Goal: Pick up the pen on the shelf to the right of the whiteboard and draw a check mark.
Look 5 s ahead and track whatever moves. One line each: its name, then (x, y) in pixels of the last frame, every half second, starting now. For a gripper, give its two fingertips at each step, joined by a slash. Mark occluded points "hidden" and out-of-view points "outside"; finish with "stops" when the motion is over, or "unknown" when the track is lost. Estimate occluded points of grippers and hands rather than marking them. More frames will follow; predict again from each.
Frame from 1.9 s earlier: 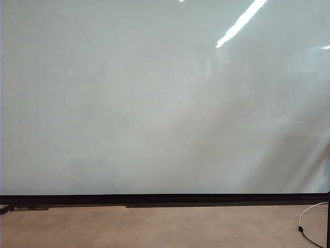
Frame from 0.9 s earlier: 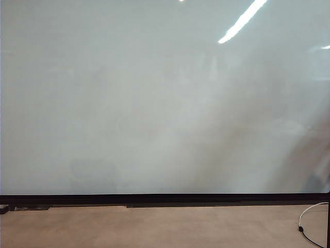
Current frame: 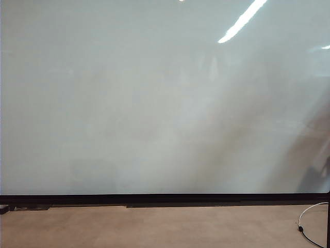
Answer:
robot's right gripper: outside outside outside outside outside outside outside outside outside outside (300, 61)/(305, 62)

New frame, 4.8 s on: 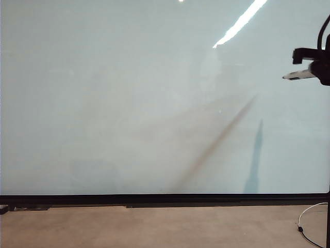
white marker pen: (306, 74) (247, 66) (217, 68) (199, 86) (186, 85) (190, 80) (190, 81) (189, 82) (189, 83) (191, 86) (195, 92)
robot's right gripper: (314, 62)/(318, 63) (256, 54)/(259, 55) (224, 56)/(228, 57) (201, 83)/(204, 84) (193, 79)/(196, 79) (196, 73)/(199, 73) (198, 74)/(201, 74) (196, 75)/(199, 75) (198, 77)/(201, 77) (200, 80)/(203, 80) (203, 87)/(206, 88)

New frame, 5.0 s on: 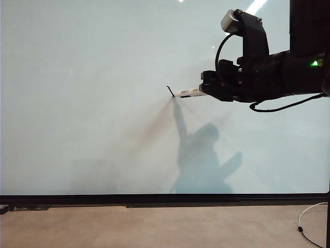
white marker pen: (195, 92) (202, 100) (204, 98) (209, 90) (215, 82) (221, 78) (230, 70) (235, 63) (239, 59) (255, 56) (280, 58)
robot's right gripper: (204, 87)/(207, 88) (209, 95)/(213, 96) (211, 91)/(214, 91) (216, 82)/(219, 82) (224, 70)/(228, 70) (232, 63)/(236, 63) (241, 51)/(244, 51) (245, 43)/(248, 43) (247, 39)/(250, 39) (262, 35)/(266, 34) (292, 31)/(296, 31)

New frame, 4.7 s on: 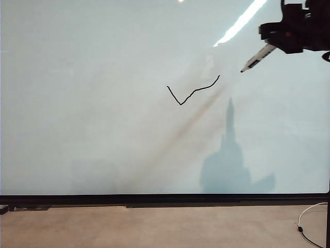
white marker pen: (261, 55) (289, 59) (307, 67) (318, 68) (324, 66) (328, 72) (328, 76) hidden hidden hidden hidden
robot's right gripper: (270, 31)/(274, 31) (301, 31)/(305, 31) (329, 40)/outside outside outside outside outside outside outside stops

